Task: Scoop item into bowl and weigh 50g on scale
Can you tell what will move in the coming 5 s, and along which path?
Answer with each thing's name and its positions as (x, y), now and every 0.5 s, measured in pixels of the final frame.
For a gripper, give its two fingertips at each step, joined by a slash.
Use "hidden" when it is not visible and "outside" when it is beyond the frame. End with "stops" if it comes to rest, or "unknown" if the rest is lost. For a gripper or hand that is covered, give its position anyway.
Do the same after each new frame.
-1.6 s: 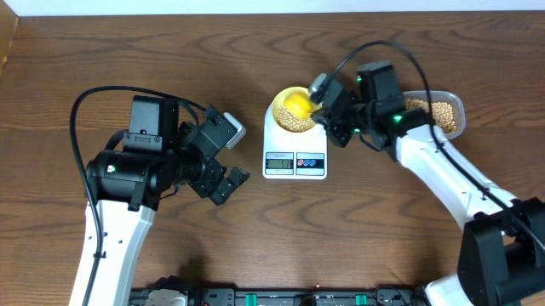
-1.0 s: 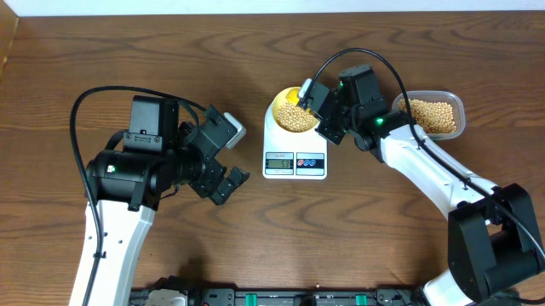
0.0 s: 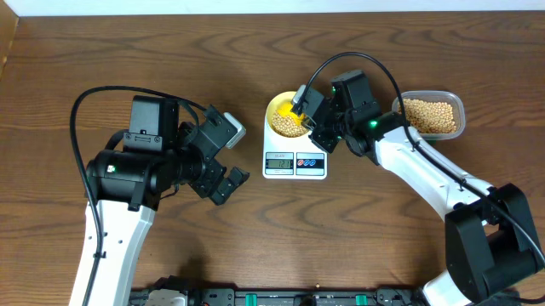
yellow scoop: (295, 114) (296, 114) (297, 115) (350, 95) (415, 100) hidden (335, 86) (305, 108) (310, 108) (313, 100) hidden
yellow bowl: (290, 115) (289, 116) (288, 117) (288, 117) (289, 117) (289, 117) (289, 117) (289, 117) (295, 116) (303, 110) (303, 110)
robot's right gripper: (305, 123)/(305, 123) (307, 122)/(307, 122) (309, 122)/(309, 122) (341, 106)/(341, 106) (435, 116)/(435, 116) (455, 115)/(455, 115) (361, 91)/(361, 91) (311, 119)/(311, 119) (320, 116)/(320, 116) (323, 109)/(323, 109) (314, 116)/(314, 116)

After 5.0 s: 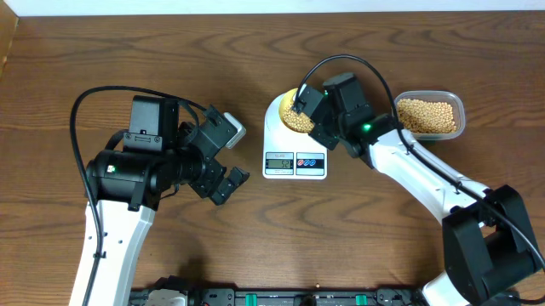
yellow scoop: hidden hidden (299, 110) (305, 108) (310, 106) (311, 103) (305, 108) (297, 111) (302, 106) (308, 102) (315, 101)
robot's right gripper: (314, 116)/(314, 116) (312, 119)/(312, 119) (307, 118)/(307, 118) (315, 118)/(315, 118) (319, 112)/(319, 112) (321, 111)/(321, 111) (312, 119)/(312, 119) (313, 118)/(313, 118) (320, 111)/(320, 111) (318, 109)/(318, 109) (325, 108)/(325, 108)

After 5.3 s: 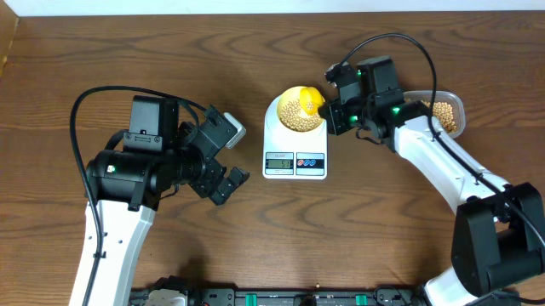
yellow scoop: (314, 102) (312, 103) (297, 110) (303, 106) (302, 105) (302, 105) (310, 96) (310, 101) stops
robot's right gripper: (321, 110)/(321, 110) (315, 115)/(315, 115) (303, 121)/(303, 121) (313, 115)/(313, 115) (314, 114)/(314, 114) (315, 113)/(315, 113) (320, 105)/(320, 105) (319, 110)/(319, 110) stops

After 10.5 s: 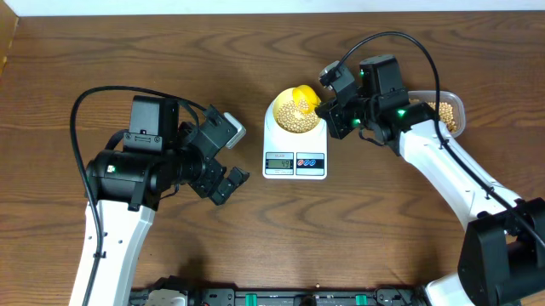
yellow scoop: (308, 100) (309, 99) (311, 99) (310, 98) (311, 97) (311, 97) (309, 98) (319, 92) (319, 97) (314, 101) (312, 100)
robot's right gripper: (318, 109)/(318, 109) (321, 108)/(321, 108) (322, 108)/(322, 108) (322, 108)/(322, 108) (320, 107)/(320, 107) (321, 107)/(321, 107) (319, 108)/(319, 108) (330, 102)/(330, 102) (336, 105)/(336, 105) (323, 111)/(323, 111) (322, 110)/(322, 110)

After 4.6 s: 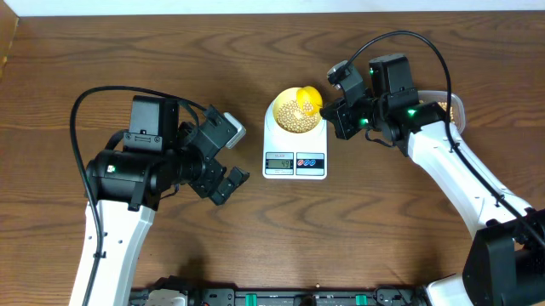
yellow scoop: (313, 101) (311, 100) (312, 99) (311, 98) (312, 99) (309, 103) (308, 104) (325, 98) (380, 89) (414, 91) (376, 88)
robot's right gripper: (323, 111)/(323, 111) (321, 109)/(321, 109) (322, 109)/(322, 109) (322, 108)/(322, 108) (322, 109)/(322, 109) (320, 113)/(320, 113) (319, 113)/(319, 113) (331, 106)/(331, 106) (389, 97)/(389, 97) (427, 102)/(427, 102) (390, 96)/(390, 96)

